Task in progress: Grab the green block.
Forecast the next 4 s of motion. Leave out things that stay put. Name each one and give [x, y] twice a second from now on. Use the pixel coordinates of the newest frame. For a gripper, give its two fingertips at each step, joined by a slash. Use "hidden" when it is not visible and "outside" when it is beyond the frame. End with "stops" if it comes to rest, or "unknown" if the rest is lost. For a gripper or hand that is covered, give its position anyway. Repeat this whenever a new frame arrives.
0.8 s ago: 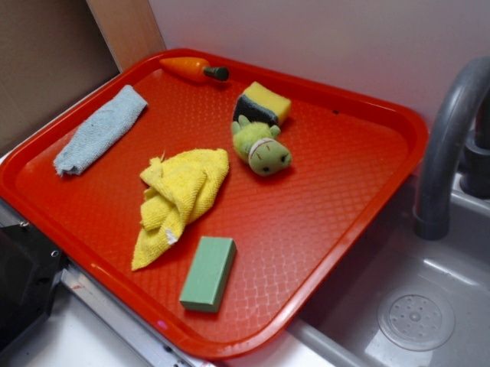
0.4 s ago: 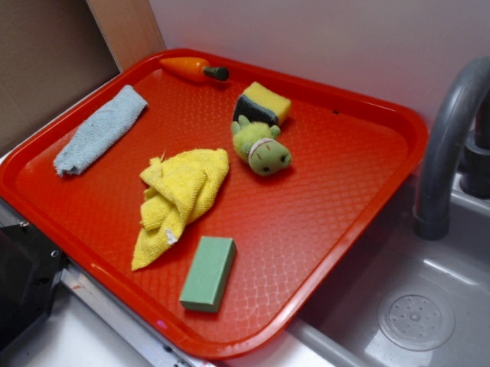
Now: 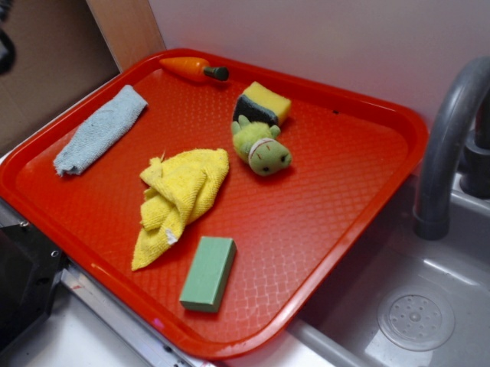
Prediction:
green block: [208, 274] [208, 274] [208, 274] [208, 274] [208, 274] [206, 276] [206, 277] [175, 241] [114, 119]
robot's right gripper: outside/[7, 49] [42, 94]/[96, 102] [119, 163]/[179, 182] [163, 219]/[226, 243] [185, 251]/[247, 276] [184, 269]/[244, 295] [197, 272]/[240, 291] [177, 248]/[216, 269] [114, 116]/[153, 130]

